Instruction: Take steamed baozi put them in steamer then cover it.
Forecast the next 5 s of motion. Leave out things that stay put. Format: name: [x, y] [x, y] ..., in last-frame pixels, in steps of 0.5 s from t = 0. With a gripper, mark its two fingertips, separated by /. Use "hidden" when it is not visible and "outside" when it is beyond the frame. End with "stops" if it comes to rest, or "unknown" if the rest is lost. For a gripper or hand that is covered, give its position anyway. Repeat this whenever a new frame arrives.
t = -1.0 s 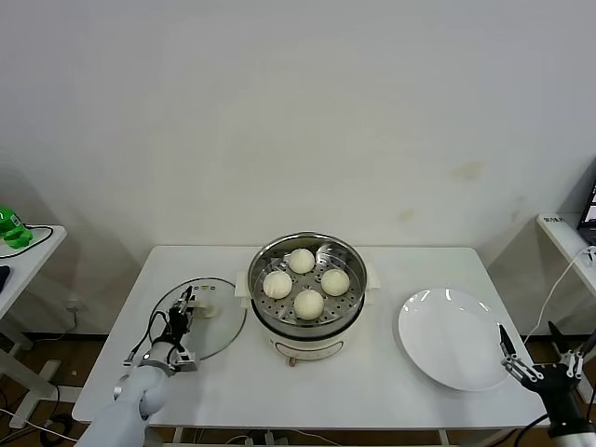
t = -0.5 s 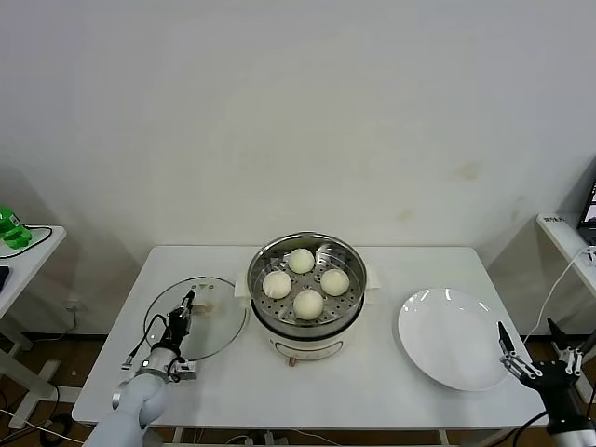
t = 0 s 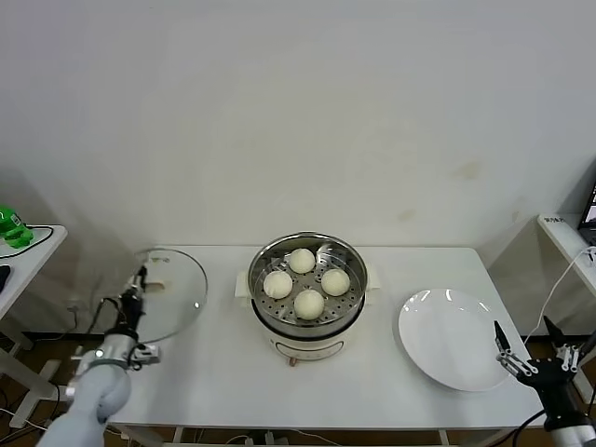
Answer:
glass lid with white handle: [155, 294] [155, 266] [190, 253] [240, 257] [279, 264] [300, 272] [308, 275] stops
robot's left gripper: [150, 269]/[151, 271] [119, 228]/[120, 230] [171, 218]/[173, 221] [232, 220]/[233, 222] [276, 228]/[276, 231] [301, 235]/[301, 237] [307, 239]/[307, 242] [309, 242]/[309, 244] [308, 242]/[308, 244] [310, 241]/[310, 245] [308, 234]/[309, 253]
robot's right gripper: [539, 316]/[492, 320] [531, 316]/[484, 320] [513, 315]/[467, 320] [503, 313]/[458, 319] [500, 315]/[456, 321] [495, 315]/[452, 321] [493, 315]/[450, 321] [492, 316]/[449, 322] [490, 316]/[447, 323] stops

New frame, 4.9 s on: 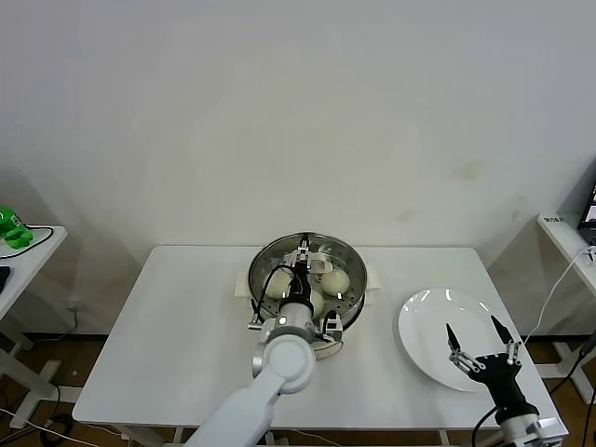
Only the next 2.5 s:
robot's left gripper: [309, 235]/[309, 252] [306, 235]/[308, 263] [296, 239]/[302, 267] [235, 244]/[268, 268] [160, 312]/[204, 318] [130, 376]/[175, 373]
robot's right gripper: [486, 316]/[444, 323] [485, 316]/[443, 323] [487, 318]/[444, 325] [481, 318]/[440, 325] [469, 321]/[429, 329] [461, 339]/[422, 348]

